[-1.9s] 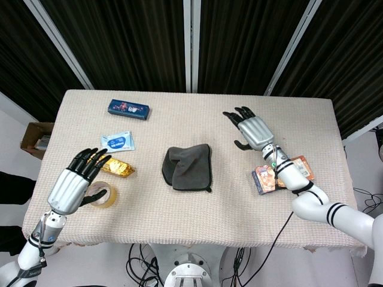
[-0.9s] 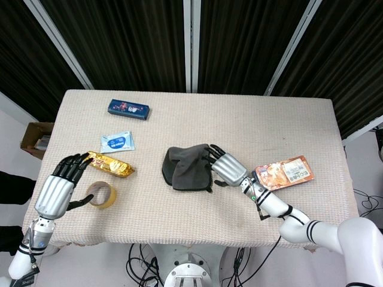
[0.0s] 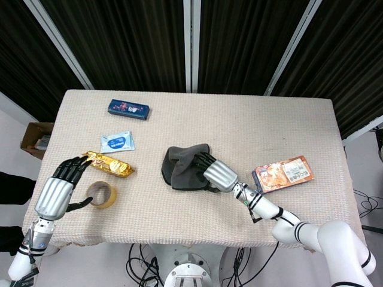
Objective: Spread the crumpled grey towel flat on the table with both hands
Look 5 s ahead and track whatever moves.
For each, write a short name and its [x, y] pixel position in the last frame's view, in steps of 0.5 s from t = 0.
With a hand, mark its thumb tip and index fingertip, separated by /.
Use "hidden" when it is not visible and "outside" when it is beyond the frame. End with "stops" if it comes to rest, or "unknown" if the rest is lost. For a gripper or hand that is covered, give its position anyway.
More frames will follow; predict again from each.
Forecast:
grey towel with green underside: [187, 167] [187, 166] [186, 167] [186, 167] [187, 162] [186, 149] [180, 144] [173, 142] [166, 139] [160, 137] [160, 138]
left robot hand: [92, 199]/[92, 161] [92, 199]/[93, 161] [92, 199]/[92, 161] [95, 195]/[93, 157] [118, 182]/[116, 149] [137, 177]/[136, 149] [148, 175]/[148, 151] [156, 167]/[153, 148] [161, 165]/[156, 148] [163, 163]/[157, 151] [157, 158]/[149, 153]
right robot hand: [204, 187]/[196, 170] [205, 185]/[197, 168] [202, 183]/[195, 168] [199, 175]/[192, 162] [189, 145]/[183, 134] [183, 124]/[176, 111] [159, 119]/[154, 108] [140, 117]/[136, 107] [133, 113]/[128, 101] [132, 110]/[127, 98] [144, 111]/[139, 99]

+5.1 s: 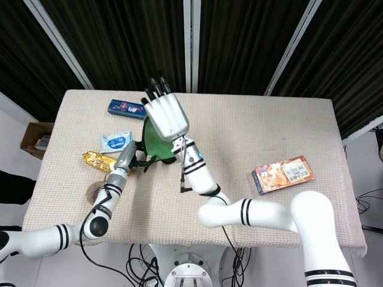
grey towel with green underside: [160, 138] [180, 139] [173, 116] [175, 139] [175, 159] [176, 170] [180, 175] stops
left robot hand: [156, 157]/[147, 154] [139, 155]/[138, 148] [123, 120]/[120, 112] [129, 149]/[128, 143] [132, 185]/[135, 176] [132, 201]/[133, 193] [129, 209]/[137, 192] [125, 211]/[135, 189] [136, 220]/[147, 200] [153, 220]/[163, 203] [155, 217]/[163, 206]
right robot hand: [147, 112]/[142, 100] [204, 119]/[200, 109] [211, 110]/[206, 96] [215, 142]/[211, 136] [216, 178]/[212, 172] [218, 190]/[215, 182] [231, 206]/[213, 186] [243, 199]/[222, 171] [256, 183]/[240, 147] [262, 181]/[249, 144] [264, 182]/[252, 145]

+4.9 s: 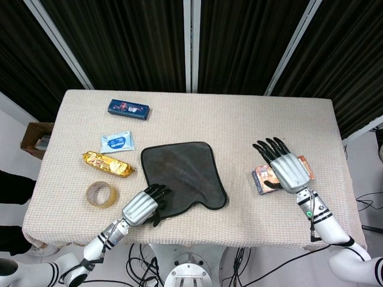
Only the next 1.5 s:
left robot hand: [157, 218]/[165, 206] [150, 216]/[155, 207] [140, 211]/[145, 193] [132, 204]/[140, 172]
right robot hand: [264, 182]/[253, 145] [263, 183]/[251, 146] [267, 180]/[257, 143] [275, 175]/[268, 138]

